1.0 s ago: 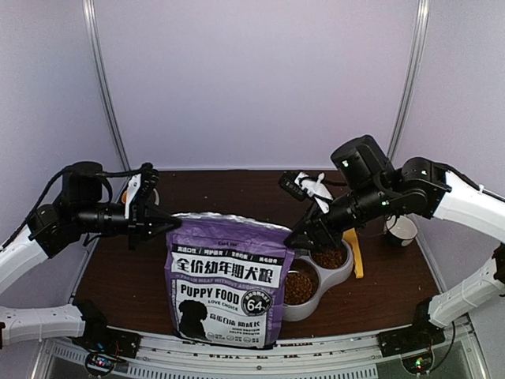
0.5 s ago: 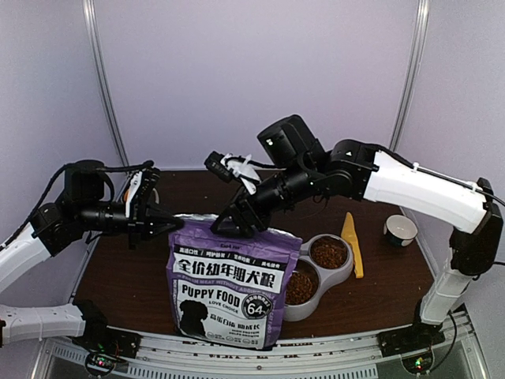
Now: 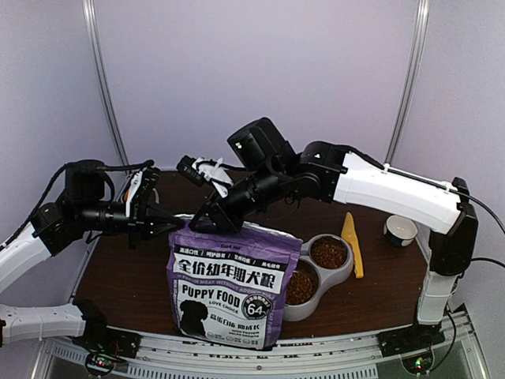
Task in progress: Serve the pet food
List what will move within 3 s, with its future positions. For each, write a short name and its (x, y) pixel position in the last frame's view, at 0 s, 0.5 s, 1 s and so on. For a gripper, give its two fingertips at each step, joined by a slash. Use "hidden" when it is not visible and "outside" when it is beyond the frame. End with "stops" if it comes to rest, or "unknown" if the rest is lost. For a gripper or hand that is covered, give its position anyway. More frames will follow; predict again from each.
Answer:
purple puppy food bag: (230, 281) (230, 281) (226, 274) (215, 245) (213, 213) (212, 204) (212, 202)
grey double pet bowl: (311, 277) (311, 277) (310, 276) (307, 269) (304, 251) (306, 246) (306, 245)
left gripper: (185, 222)/(183, 226) (184, 221)/(183, 225) (183, 214)/(181, 218) (178, 186)/(176, 191) (180, 155)/(177, 160) (170, 134)/(167, 140) (107, 193)/(112, 207)
right gripper: (190, 224)/(195, 231) (189, 223)/(194, 230) (199, 218)/(203, 223) (277, 181)/(278, 186) (322, 192)/(323, 197) (330, 186)/(331, 191) (383, 192)/(382, 200)

